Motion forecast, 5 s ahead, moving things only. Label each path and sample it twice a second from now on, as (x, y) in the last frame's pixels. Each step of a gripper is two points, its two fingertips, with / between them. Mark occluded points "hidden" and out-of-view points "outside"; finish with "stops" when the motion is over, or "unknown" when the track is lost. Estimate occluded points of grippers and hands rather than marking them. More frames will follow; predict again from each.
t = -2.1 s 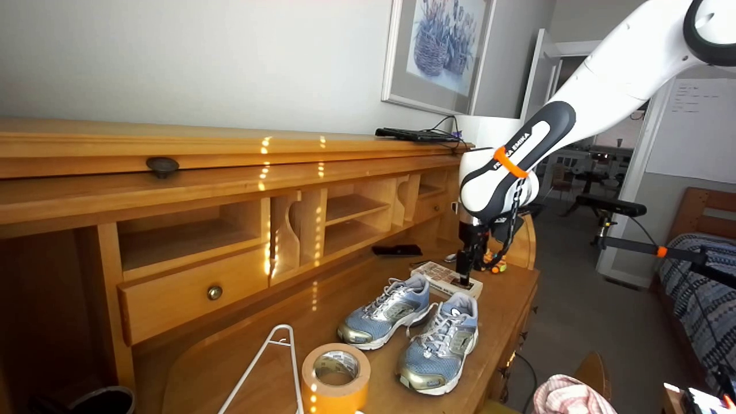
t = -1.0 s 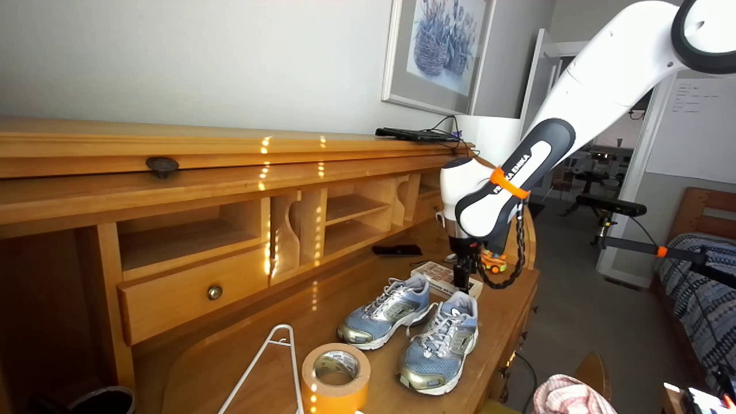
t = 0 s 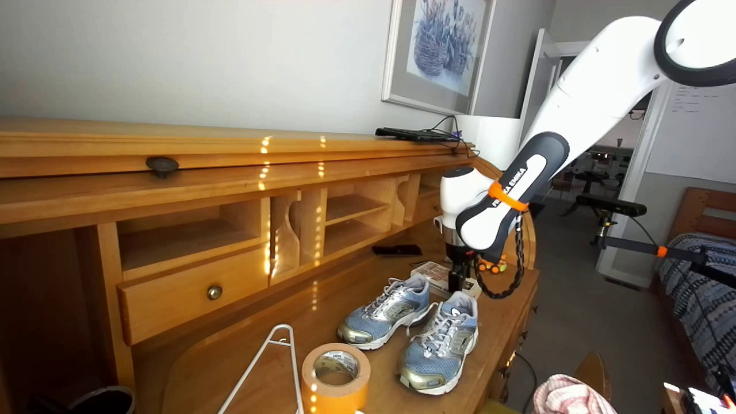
gripper: (466, 277)/(459, 298) (468, 279)/(460, 300) (470, 279)/(462, 301) (472, 283)/(464, 301) (467, 283)/(463, 291) (466, 282)/(463, 289) (467, 276)/(464, 283) (474, 268)/(470, 275) (478, 260)/(474, 265) (482, 260)/(474, 274) (480, 265)/(478, 282)

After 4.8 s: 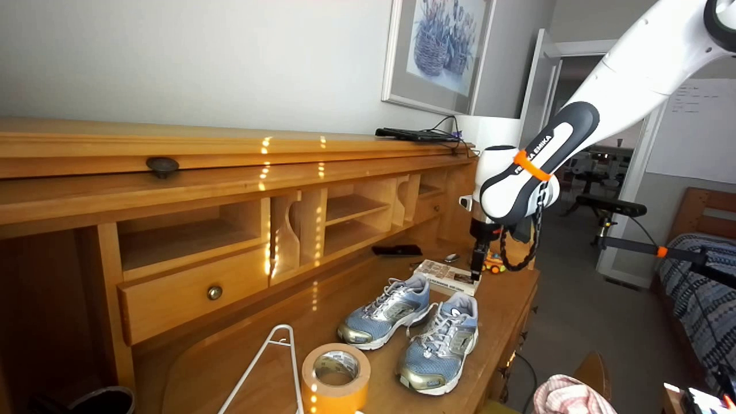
gripper: (481, 261)/(476, 278) (478, 269)/(479, 286) (477, 270)/(477, 286) (474, 273)/(473, 288) (472, 278)/(469, 289) (471, 283)/(461, 289) (467, 282)/(452, 282) (468, 275)/(452, 277) (463, 276)/(450, 287) (457, 276)/(447, 293) (451, 273)/(444, 293)

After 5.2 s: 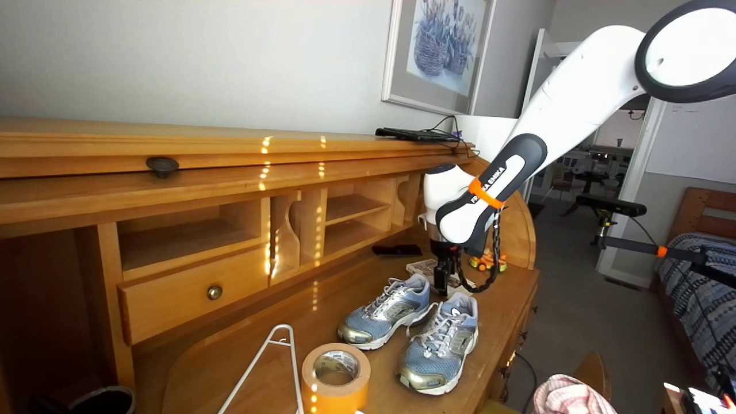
cream paperback book: (440, 278) (440, 278) (440, 278) (440, 278) (440, 278) (441, 278) (442, 275) (444, 271) (449, 265) (456, 262) (460, 263)
gripper: (451, 273)/(445, 294) (453, 275)/(447, 297) (454, 275)/(447, 298) (454, 277)/(446, 300) (453, 274)/(442, 298) (455, 278)/(444, 297) (454, 278)/(448, 286) (454, 275)/(449, 280) (458, 264)/(453, 269) (471, 264)/(465, 269) (469, 265)/(461, 267)

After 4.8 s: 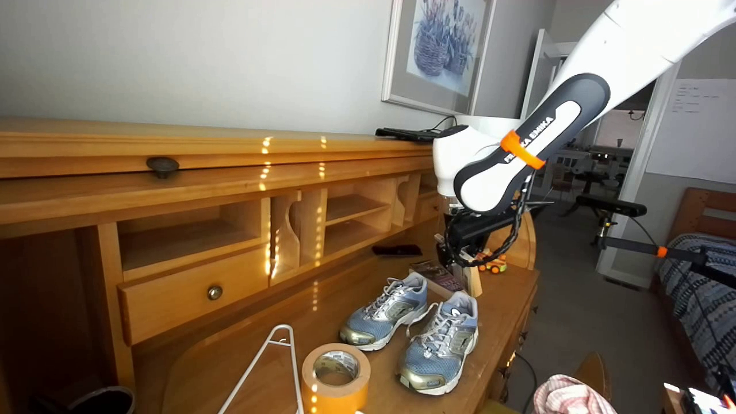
cream paperback book: (462, 263) (457, 262) (445, 262) (441, 272) (436, 278) (432, 279) (429, 283) (423, 295) (409, 302) (404, 304) (403, 316)
blue and silver sneaker: (386, 312) (386, 312) (386, 312) (386, 312) (386, 312) (386, 312) (386, 312) (383, 312) (377, 315) (371, 313) (368, 312)
gripper: (471, 266)/(463, 269) (465, 259)/(456, 260) (452, 261)/(443, 261) (447, 273)/(437, 273) (439, 281)/(429, 279) (437, 282)/(428, 280) (435, 283)/(425, 280) (428, 297)/(418, 294) (415, 301)/(405, 298) (408, 302)/(398, 299) (407, 304)/(395, 300)

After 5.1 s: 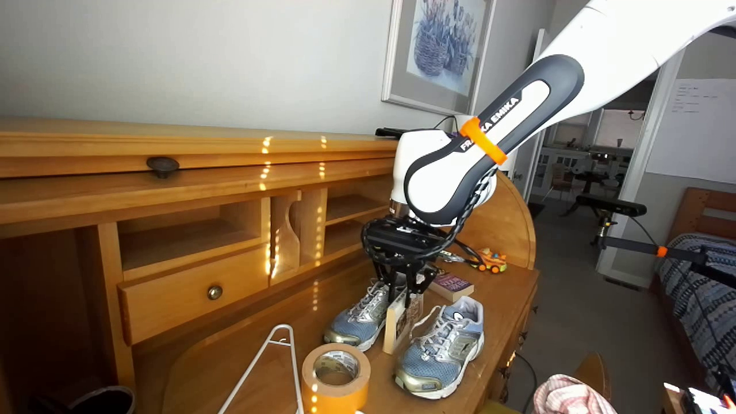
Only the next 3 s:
gripper: (408, 305)/(393, 300) (415, 304)/(379, 292) (418, 294)/(378, 283) (444, 290)/(403, 291) (474, 283)/(445, 294) (491, 276)/(479, 297) (484, 266)/(480, 288)

